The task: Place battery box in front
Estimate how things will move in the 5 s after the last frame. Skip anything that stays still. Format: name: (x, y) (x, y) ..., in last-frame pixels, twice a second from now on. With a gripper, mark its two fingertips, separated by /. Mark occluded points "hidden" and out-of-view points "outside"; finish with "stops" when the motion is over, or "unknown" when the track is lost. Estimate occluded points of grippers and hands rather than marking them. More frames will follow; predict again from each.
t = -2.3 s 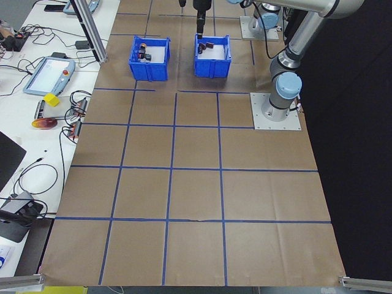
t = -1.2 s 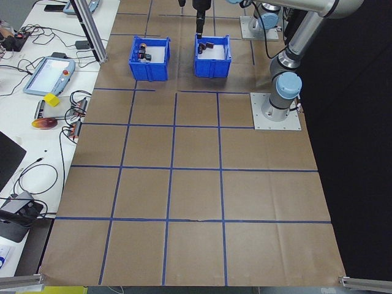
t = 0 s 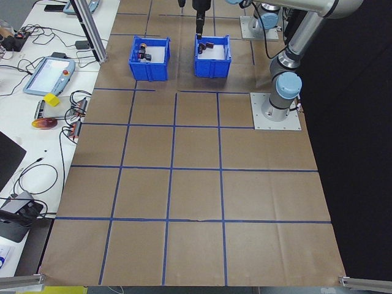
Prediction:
blue bin with push buttons: (149, 59) (149, 59) (149, 59) (149, 59) (149, 59) (149, 59) (149, 59) (149, 58) (148, 55) (145, 44) (142, 34)
left gripper: outside outside outside outside (159, 40)/(176, 40) (160, 47)/(175, 47) (160, 54)/(173, 55) (162, 55)/(171, 55) (164, 50)/(168, 50) (161, 39)/(164, 39) (157, 28)/(161, 28)
right gripper: (199, 39)/(200, 33) (198, 40)/(199, 34) (201, 42)/(207, 39) (205, 45)/(216, 44) (209, 47)/(226, 49) (214, 47)/(230, 48) (218, 47)/(234, 46) (220, 49)/(236, 48) (221, 52)/(236, 51) (224, 54)/(234, 53) (228, 55)/(232, 55)

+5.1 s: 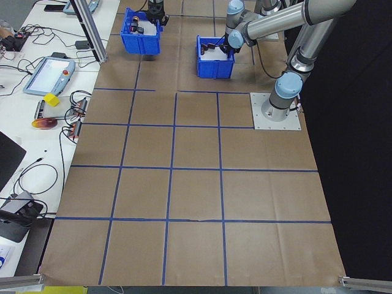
blue bin with push buttons: (141, 32) (150, 16) (158, 3) (166, 3) (174, 3) (179, 4) (181, 7) (185, 12) (191, 19) (196, 25) (201, 34)
blue bin with dark cylindrical batteries: (215, 58) (205, 56) (193, 55) (175, 52) (157, 50) (147, 50) (149, 53) (150, 54) stops
left gripper: (157, 26)/(160, 26) outside outside outside outside outside (194, 4)/(197, 4) (198, 8)/(201, 8) (203, 13)/(207, 13) (209, 19)/(213, 19) (215, 26)/(218, 26)
right gripper: (228, 55)/(232, 55) (220, 53)/(223, 53) (208, 51)/(212, 52) (190, 50)/(194, 50) (172, 49)/(176, 49) (161, 49)/(165, 49) (161, 51)/(167, 51) (162, 48)/(171, 50) (163, 43)/(176, 46) (164, 38)/(180, 42) (178, 36)/(190, 43)

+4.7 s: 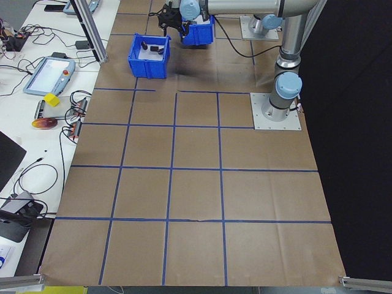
blue bin with push buttons: (198, 27) (202, 37) (203, 44) (204, 49) stops
left gripper: (211, 21)/(214, 21) (217, 29)/(220, 29) (217, 36)/(222, 36) (217, 42)/(222, 42) (213, 36)/(222, 36) (210, 29)/(221, 30) (206, 24)/(221, 25) outside outside outside outside
right gripper: (165, 36)/(182, 41) (184, 36)/(194, 44) (193, 38)/(198, 46) (199, 41)/(200, 49) (200, 38)/(201, 46) (202, 36)/(202, 42) (203, 34)/(203, 40) (206, 35)/(205, 41) stops

